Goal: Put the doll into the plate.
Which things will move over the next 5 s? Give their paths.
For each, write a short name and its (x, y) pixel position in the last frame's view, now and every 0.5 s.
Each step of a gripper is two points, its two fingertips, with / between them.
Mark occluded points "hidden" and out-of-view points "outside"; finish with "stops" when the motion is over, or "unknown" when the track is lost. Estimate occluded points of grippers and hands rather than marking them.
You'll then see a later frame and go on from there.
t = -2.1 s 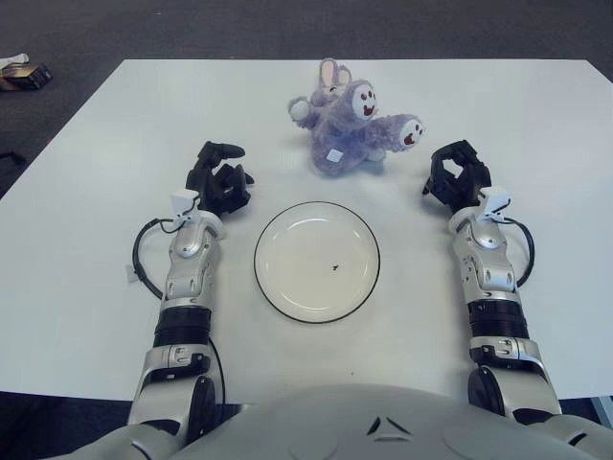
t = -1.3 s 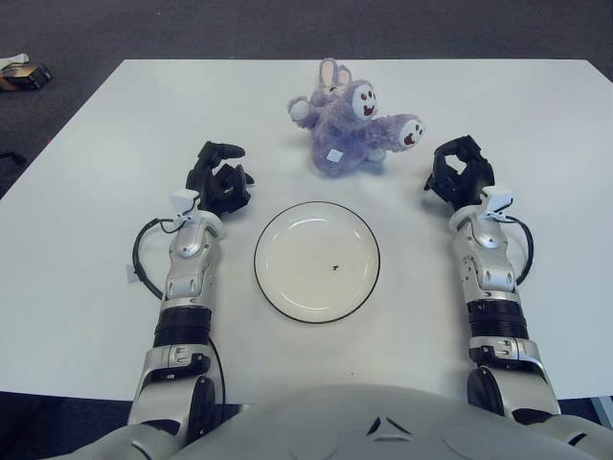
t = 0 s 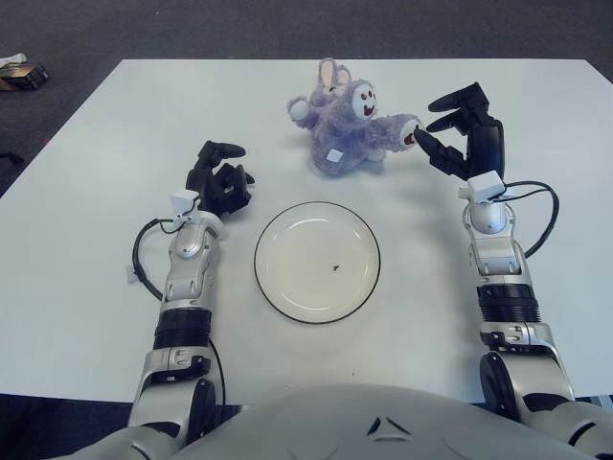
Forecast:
right gripper: (415, 131)/(428, 107) (399, 141)/(415, 90) (383, 151)/(402, 72) (378, 151)/(397, 68) (373, 154)/(387, 72) (368, 154)/(375, 80) (365, 157)/(373, 88) (363, 157)/(371, 92) (364, 155)/(373, 103) (368, 152)/(378, 120) (373, 146)/(385, 125)

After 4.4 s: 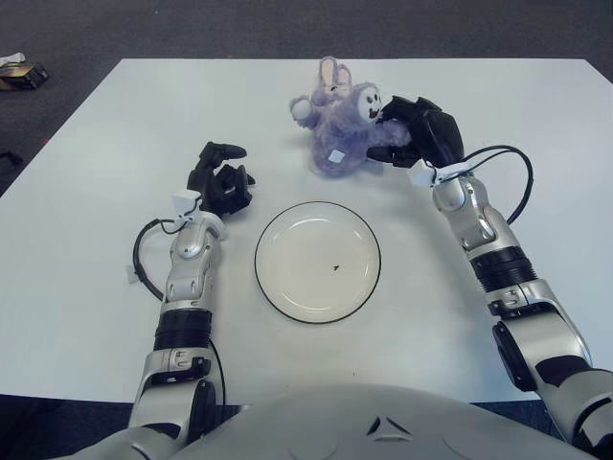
purple plush rabbit: (351, 125) (354, 125) (355, 125) (357, 125) (361, 128) (365, 136) (371, 137) (374, 137) stops
left gripper: (254, 183)/(245, 153) (254, 183)/(245, 153) (254, 182)/(245, 152) (254, 182)/(245, 152) (255, 183)/(247, 152) (256, 183)/(247, 153) (257, 183)/(248, 153) (257, 183)/(249, 153) (258, 183)/(251, 153) (267, 174)/(267, 153) (274, 170)/(277, 129)
right gripper: (368, 152)/(377, 119) (373, 147)/(385, 125) (377, 146)/(387, 129) (382, 147)/(387, 136) (394, 148)/(397, 141) (407, 159)/(405, 151) (413, 158)/(407, 149) (416, 157)/(410, 148) (423, 154)/(418, 147) (422, 152)/(419, 145) (417, 160)/(414, 149)

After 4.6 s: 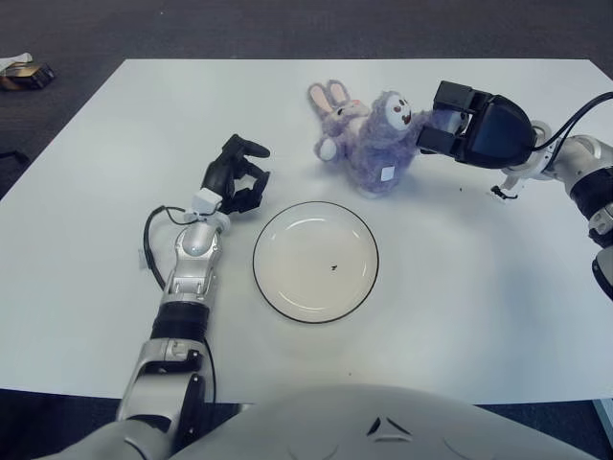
purple plush rabbit: (377, 136) (376, 137) (376, 139) (374, 140) (374, 141) (374, 141) (374, 144) (378, 145) (384, 144) (387, 143) (389, 144)
left gripper: (268, 172)/(269, 153) (275, 169)/(278, 125) (282, 166)/(287, 98) (287, 158)/(296, 81) (296, 146)/(315, 64) (305, 139)/(335, 55) (321, 138)/(360, 54) (326, 139)/(376, 64) (322, 142)/(384, 79) (319, 147)/(384, 94) (324, 152)/(384, 99)
right gripper: (421, 151)/(419, 145) (417, 161)/(413, 150) (412, 171)/(408, 154) (411, 173)/(407, 158) (412, 180)/(407, 165) (412, 182)/(406, 168) (412, 189)/(406, 176) (414, 200)/(409, 185) (416, 211)/(413, 194) (421, 221)/(418, 202) (424, 228)/(421, 209)

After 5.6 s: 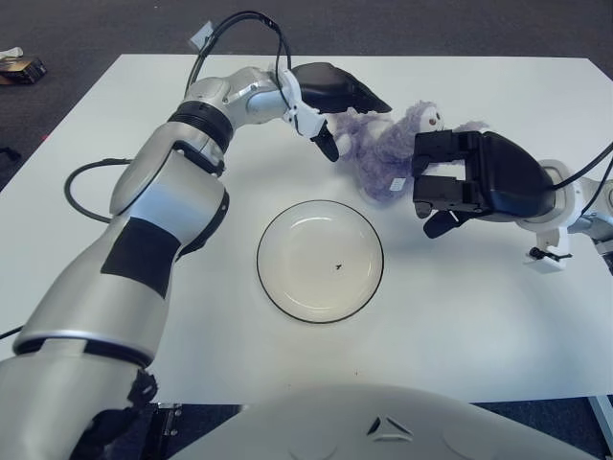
purple plush rabbit: (391, 145) (391, 145) (394, 145) (397, 145) (398, 145) (398, 144) (395, 140) (391, 134) (387, 125) (380, 111) (371, 99)
left gripper: (335, 160)/(391, 109) (351, 167)/(403, 119) (363, 180)/(406, 128) (367, 185)/(405, 133) (364, 180)/(403, 132) (361, 173)/(400, 131) (358, 168)/(397, 128) (354, 162)/(391, 119) (355, 154)/(383, 109) (360, 145)/(374, 98) (357, 141)/(360, 92)
right gripper: (426, 233)/(421, 217) (435, 240)/(427, 222) (447, 254)/(435, 236) (452, 266)/(436, 246) (454, 277)/(436, 253) (456, 283)/(435, 255) (456, 279)/(435, 251) (457, 275)/(434, 247) (459, 271)/(435, 245) (464, 274)/(436, 242) (472, 284)/(434, 241)

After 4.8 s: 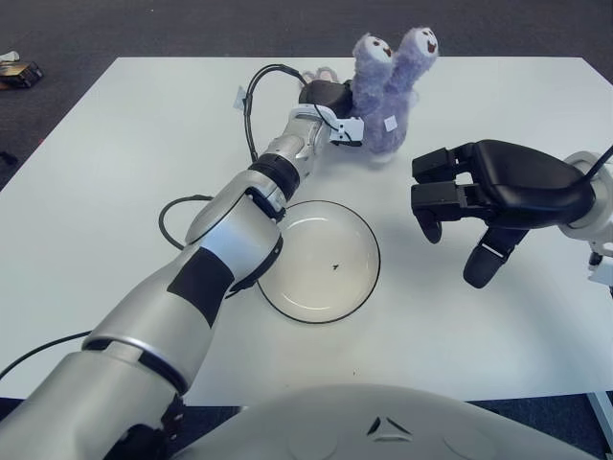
purple plush rabbit: (374, 100) (367, 99) (364, 99) (370, 102) (380, 106) (387, 109) stops
left gripper: (360, 141)/(364, 92) (353, 140)/(354, 92) (351, 140)/(351, 92) (358, 146)/(359, 93) (365, 153)/(370, 95) (371, 160)/(378, 97) (366, 167)/(374, 106) (361, 173)/(369, 112) (355, 171)/(360, 109) (349, 169)/(352, 107) (344, 168)/(344, 105)
right gripper: (471, 284)/(434, 241) (472, 284)/(435, 241) (471, 284)/(434, 240) (460, 275)/(427, 231) (447, 265)/(417, 221) (434, 253)/(409, 209) (423, 237)/(405, 192) (414, 218)/(403, 172) (416, 194)/(405, 142) (418, 170)/(407, 111) (421, 155)/(409, 92)

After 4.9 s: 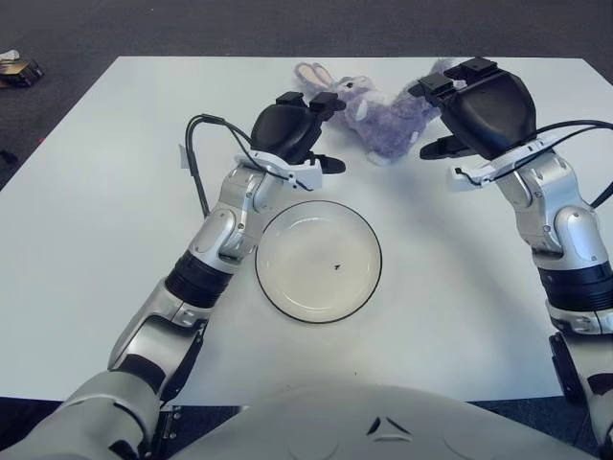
right gripper: (420, 154)/(409, 91) (422, 159)/(408, 96) (429, 156)/(410, 93) (434, 149)/(412, 83) (434, 141)/(413, 74) (431, 134)/(408, 66) (429, 133)/(408, 74) (427, 133)/(407, 82) (425, 132)/(407, 88) (425, 132)/(408, 92) (424, 135)/(409, 95)

